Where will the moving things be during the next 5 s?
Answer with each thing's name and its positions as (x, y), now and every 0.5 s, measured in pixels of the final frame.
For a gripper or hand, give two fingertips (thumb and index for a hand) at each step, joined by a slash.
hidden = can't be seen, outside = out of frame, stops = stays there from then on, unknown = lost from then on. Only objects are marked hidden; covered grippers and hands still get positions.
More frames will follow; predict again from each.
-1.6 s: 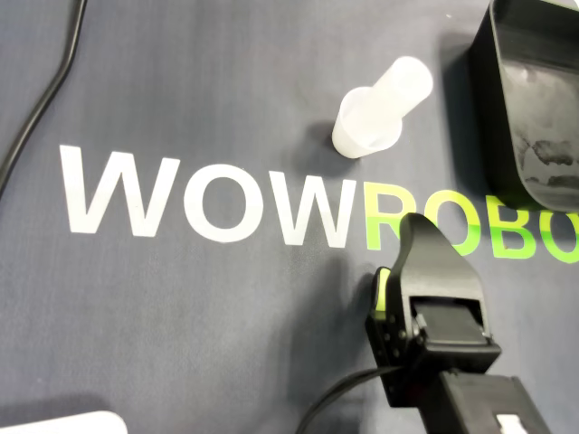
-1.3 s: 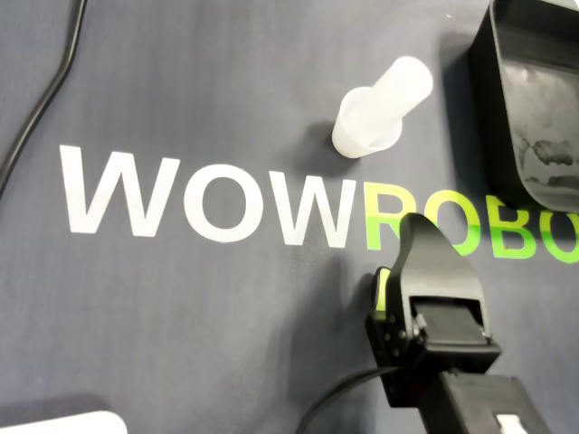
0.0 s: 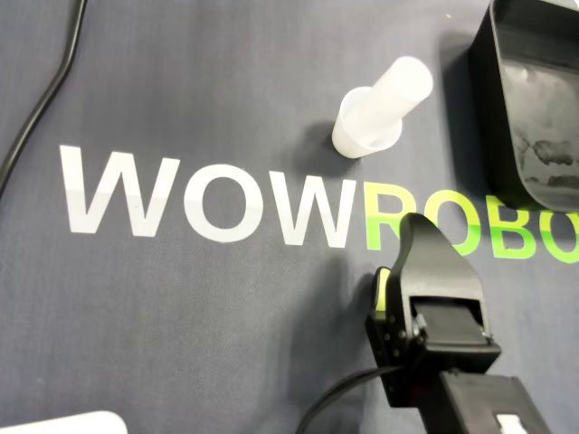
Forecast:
gripper: (385, 239)/(376, 269) (384, 240)/(375, 270) (384, 240)/(376, 270) (390, 225)/(381, 255) (450, 105)/(440, 145) outside (390, 13)/(433, 21) (368, 38)/(407, 44) (353, 54)/(392, 57) (354, 68)/(381, 70) (369, 69)/(380, 70)

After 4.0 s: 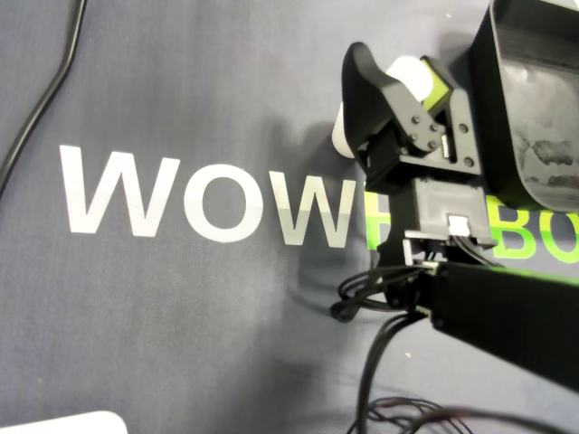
white plastic tube: (389, 101) (390, 101) (394, 102) (406, 95) (448, 60) (525, 2) hidden hidden hidden hidden hidden
gripper: (353, 54)/(392, 57) (354, 68)/(381, 70) (369, 69)/(380, 70) (373, 67)/(379, 68) (404, 18)/(411, 19) outside outside outside outside outside outside

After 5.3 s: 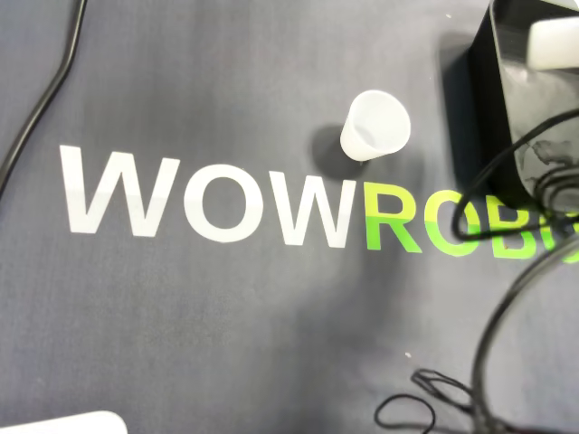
white plastic tube: (574, 42) (491, 33) (430, 38) (409, 69) (396, 103) stops
human hand: outside outside outside outside outside outside outside outside outside (526, 156)/(508, 72) (442, 164)/(422, 83)
gripper: outside outside (374, 24)/(382, 24) (363, 30)/(381, 29) outside (481, 40)/(471, 80) (395, 223)/(388, 254) (392, 240)/(383, 269) (386, 255)/(377, 284) stops

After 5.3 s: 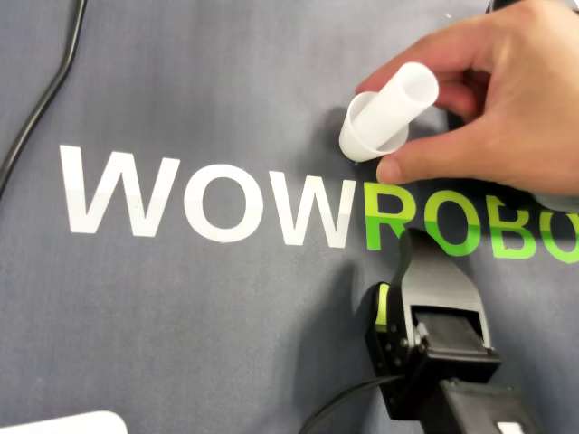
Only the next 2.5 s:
white plastic tube: (394, 107) (403, 124) stops
white plastic cup: (374, 127) (380, 143) stops
human hand: (380, 171)/(357, 90) (441, 175)/(405, 56) outside outside outside outside

